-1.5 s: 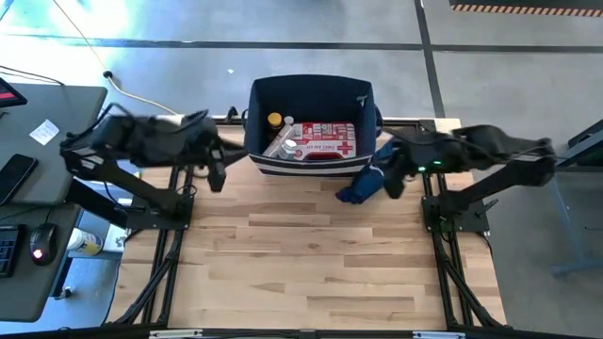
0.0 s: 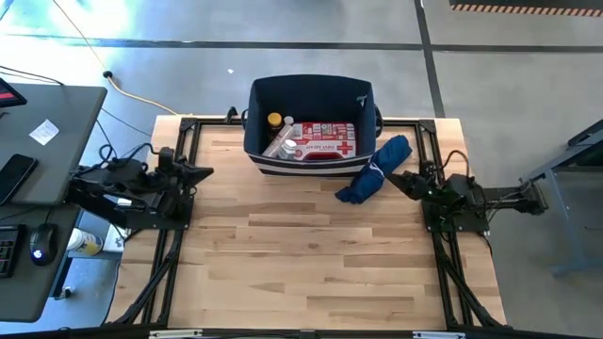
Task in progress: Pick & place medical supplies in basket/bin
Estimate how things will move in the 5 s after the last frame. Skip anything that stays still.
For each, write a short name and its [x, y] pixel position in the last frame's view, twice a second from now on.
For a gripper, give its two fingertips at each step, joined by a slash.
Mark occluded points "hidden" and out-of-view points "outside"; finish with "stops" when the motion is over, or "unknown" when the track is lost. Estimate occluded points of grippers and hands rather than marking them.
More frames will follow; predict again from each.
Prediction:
robot's left gripper: [214, 170]/[214, 170] [232, 191]/[232, 191] [238, 188]/[238, 188] [239, 175]/[240, 180] [238, 171]/[239, 175] [238, 173]/[239, 176] [238, 173]/[239, 176] [240, 189]/[239, 193] [239, 204]/[237, 209] stops
robot's right gripper: [382, 174]/[382, 174] [381, 177]/[381, 177] [380, 178]/[380, 178] [380, 178]/[380, 178] [378, 185]/[378, 185] stops

